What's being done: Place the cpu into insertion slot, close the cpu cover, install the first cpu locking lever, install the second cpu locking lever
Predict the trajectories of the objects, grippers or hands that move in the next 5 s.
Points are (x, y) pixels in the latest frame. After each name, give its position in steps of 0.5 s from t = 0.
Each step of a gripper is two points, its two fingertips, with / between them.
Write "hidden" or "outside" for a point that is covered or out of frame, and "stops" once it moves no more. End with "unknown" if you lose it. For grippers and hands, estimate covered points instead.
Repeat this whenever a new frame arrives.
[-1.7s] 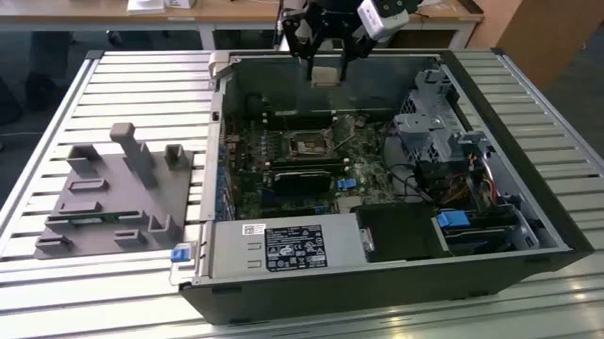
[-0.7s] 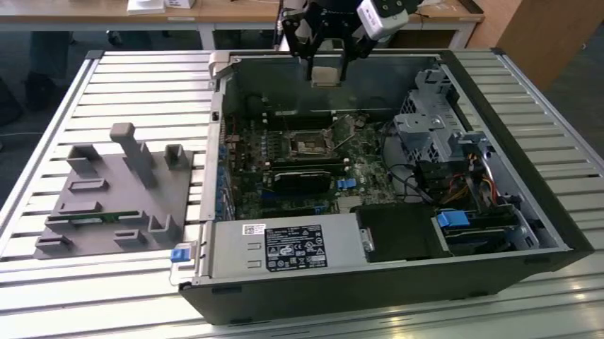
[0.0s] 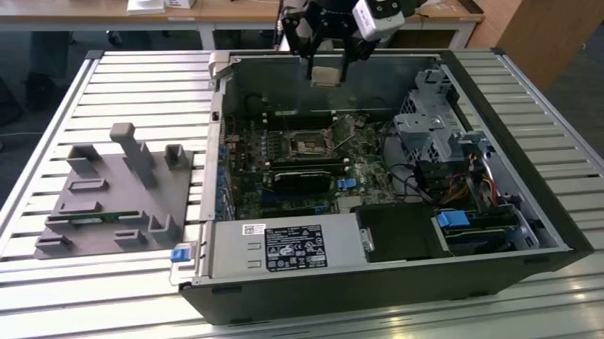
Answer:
silver CPU chip: (326, 76) (326, 76) (323, 77) (318, 77) (315, 78) (314, 79) (314, 80) (314, 81) stops
gripper: (338, 86)/(311, 84) (339, 87)/(311, 83) (337, 87)/(310, 83) (331, 88)/(303, 84) (328, 89)/(301, 84) (327, 90)/(300, 85) (328, 92)/(301, 85) (328, 93)/(303, 85) (329, 95)/(304, 86) stops

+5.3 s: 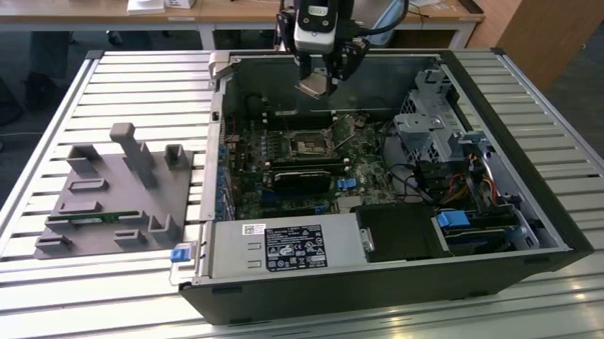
silver CPU chip: (315, 86) (315, 87) (315, 89) (315, 93) (315, 96) (315, 98) (315, 100) (314, 103) (314, 105) stops
gripper: (328, 99)/(307, 87) (327, 101)/(307, 88) (327, 104)/(307, 91) (327, 107)/(307, 94) (327, 111)/(307, 98) (326, 113)/(308, 99) (326, 115)/(309, 101) (325, 118)/(310, 103) (323, 121)/(311, 105) stops

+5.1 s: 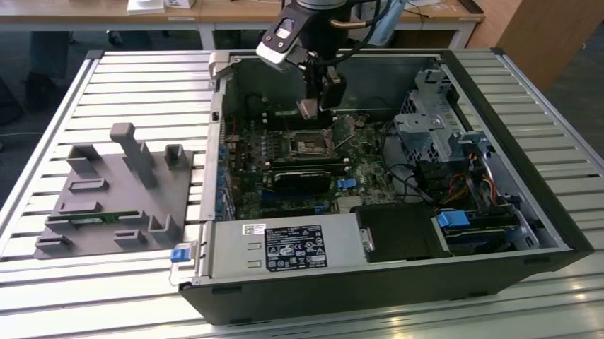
silver CPU chip: (312, 108) (312, 109) (312, 110) (312, 112) (312, 114) (312, 116) (312, 118) stops
gripper: (321, 125)/(313, 108) (321, 126)/(313, 109) (321, 127)/(312, 109) (320, 129)/(312, 111) (320, 131)/(312, 113) (320, 132)/(312, 115) (320, 135)/(312, 118) (320, 136)/(312, 119) stops

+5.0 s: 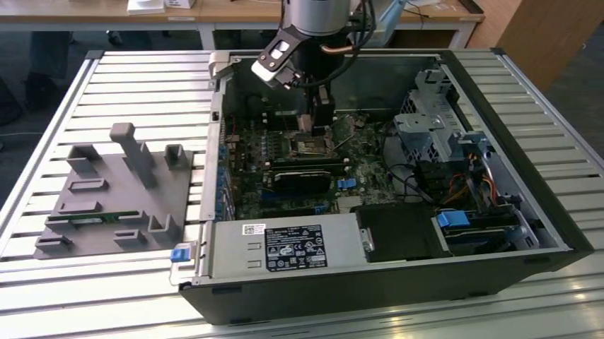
silver CPU chip: (311, 122) (311, 124) (311, 125) (311, 126) (310, 127) (310, 128) (310, 130) (310, 132) stops
gripper: (317, 140)/(313, 123) (317, 141)/(313, 123) (317, 142)/(313, 124) (316, 143)/(312, 126) (316, 145)/(312, 127) (315, 145)/(311, 128) (314, 146)/(311, 130) (314, 148)/(310, 131) stops

